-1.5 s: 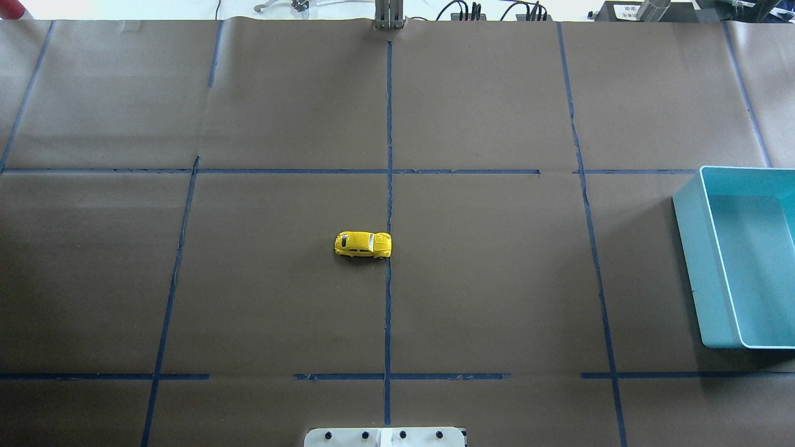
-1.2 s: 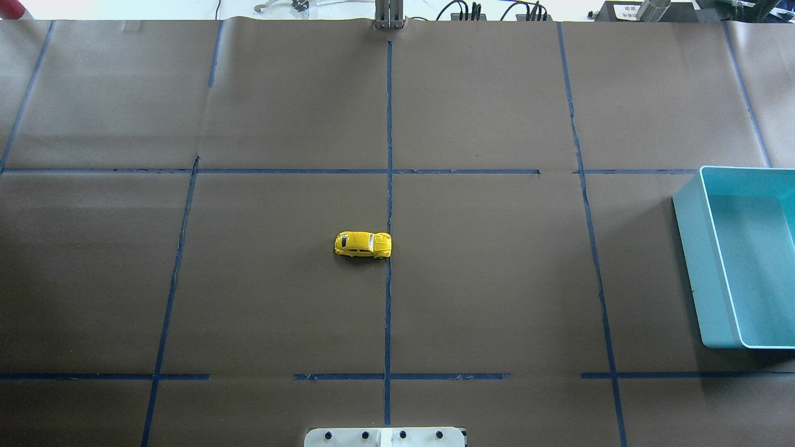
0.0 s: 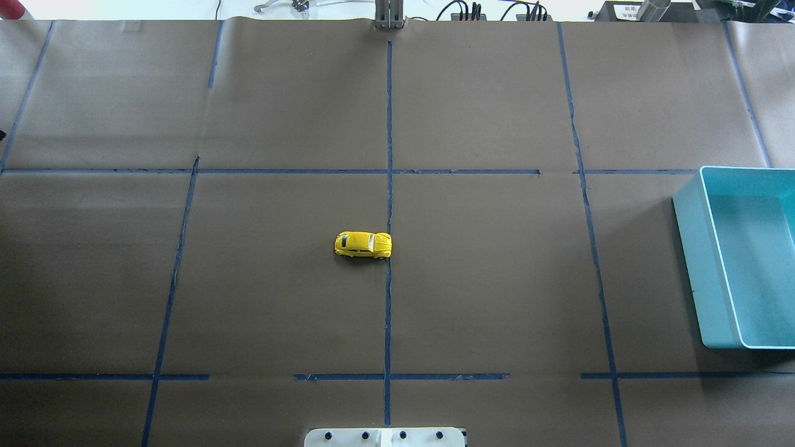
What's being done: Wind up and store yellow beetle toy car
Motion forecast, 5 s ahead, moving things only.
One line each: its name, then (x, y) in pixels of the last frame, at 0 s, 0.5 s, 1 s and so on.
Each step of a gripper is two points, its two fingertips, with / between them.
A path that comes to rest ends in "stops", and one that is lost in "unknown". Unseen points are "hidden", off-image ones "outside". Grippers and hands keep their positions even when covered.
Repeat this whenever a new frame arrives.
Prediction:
robot's left gripper: outside (93, 112)/(121, 139) (242, 131)/(261, 166) (358, 160)/(374, 200) (400, 184)/(412, 231) (405, 192)/(401, 242) (395, 198)/(388, 245) (386, 214)/(378, 259) (382, 216)/(376, 260) (382, 219)/(376, 262) (383, 227)/(377, 268)

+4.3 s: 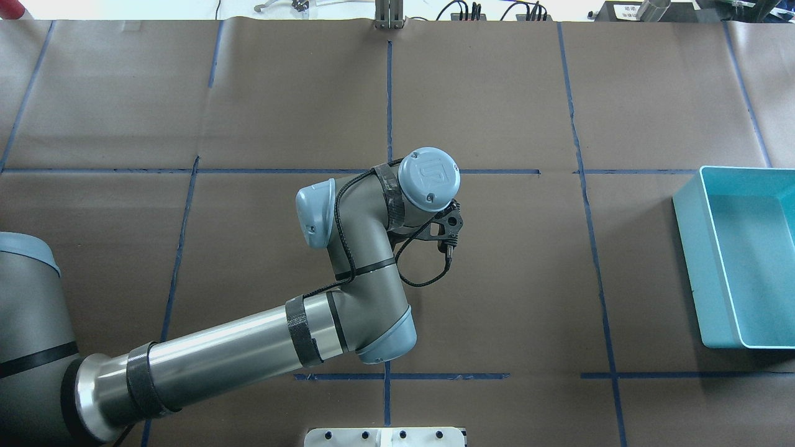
robot's left gripper: (382, 217)/(376, 260) (382, 223)/(376, 265) (383, 235)/(379, 270) (386, 235)/(383, 259) (401, 218)/(402, 243) (419, 222)/(421, 247) (424, 228)/(425, 252) (421, 229)/(423, 253) (418, 230)/(419, 254) (416, 230)/(417, 254) (412, 232)/(413, 256)

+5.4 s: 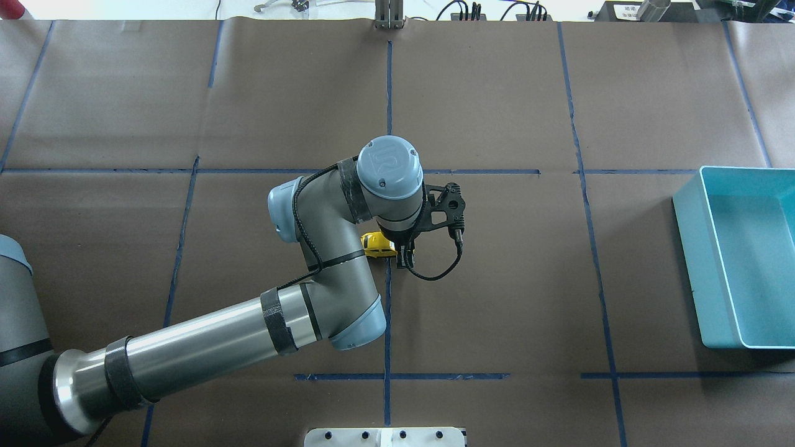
yellow beetle toy car: (389, 245) (382, 246) (374, 248) (366, 251) (357, 253) (351, 253) (340, 254) (331, 255) (333, 255) (364, 255) (394, 256)
robot's left gripper: (406, 234)/(408, 258) (400, 236)/(401, 260) (395, 237)/(396, 261) (387, 238)/(388, 262) (378, 242)/(378, 265) (370, 241)/(370, 265) (361, 242)/(361, 266) (353, 244)/(353, 268) (346, 246)/(346, 270) (345, 246)/(344, 271) (343, 236)/(343, 279)

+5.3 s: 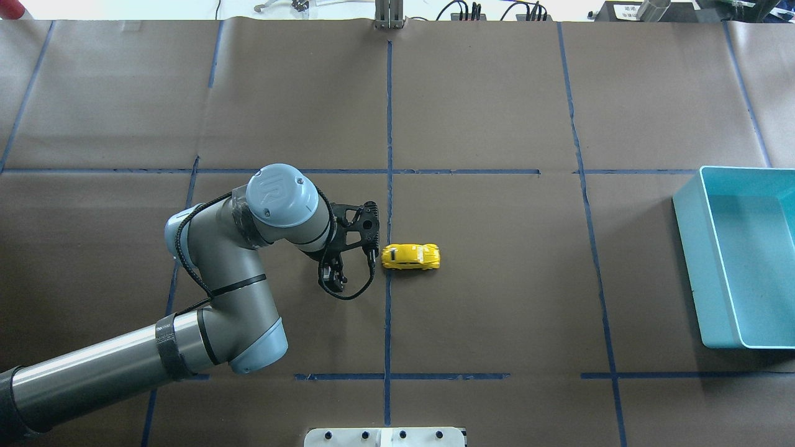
yellow beetle toy car: (411, 256) (613, 252) (650, 250) stops
robot's left gripper: (343, 236)/(343, 279) (343, 236)/(343, 279) (343, 234)/(342, 278) (314, 207)/(315, 252) (219, 163)/(226, 205) (100, 133)/(116, 170) (3, 115)/(30, 148) outside outside outside outside
robot's right gripper: outside outside outside outside outside (750, 193)/(792, 176) (709, 217)/(736, 184) (694, 239)/(703, 196) (674, 266)/(669, 219) (667, 276)/(659, 230) (663, 284)/(654, 239)

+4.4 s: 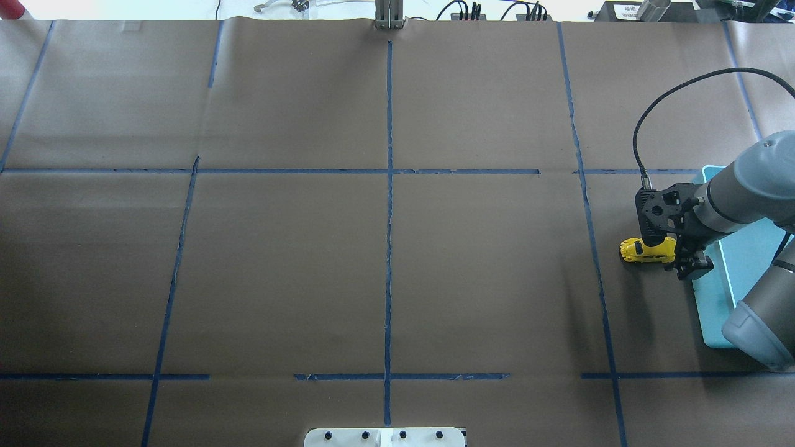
yellow beetle toy car: (650, 250) (650, 250) (650, 250) (650, 250) (650, 250) (650, 250) (651, 252) (662, 242) (693, 244) (727, 248) (761, 251)
robot's right gripper: (668, 275)/(660, 228) (663, 284)/(653, 239) (666, 282)/(656, 237) (667, 282)/(657, 238) (662, 286)/(652, 242) (654, 285)/(645, 245) (647, 272)/(642, 250) (670, 260)/(666, 236) (741, 262)/(738, 237) (771, 273)/(766, 248) (766, 274)/(762, 251)

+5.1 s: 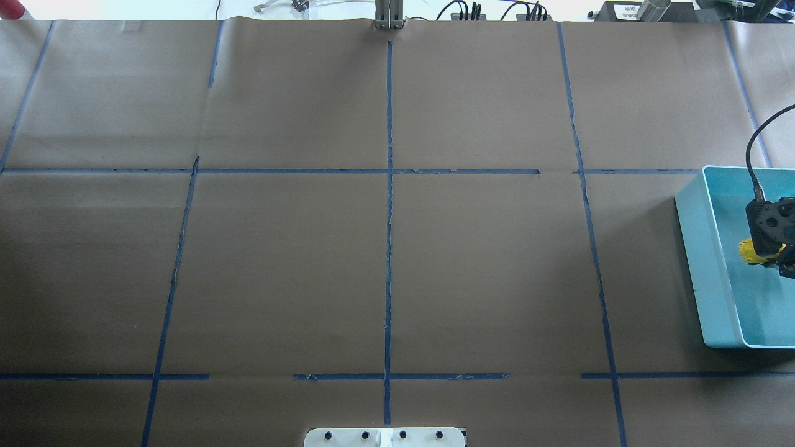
yellow beetle toy car: (768, 252) (758, 256) (750, 259) stops
robot's right gripper: (765, 275)/(761, 252) (753, 280)/(749, 257) (747, 279)/(743, 257) (748, 284)/(741, 247) (792, 272)/(791, 224) outside outside outside outside outside outside

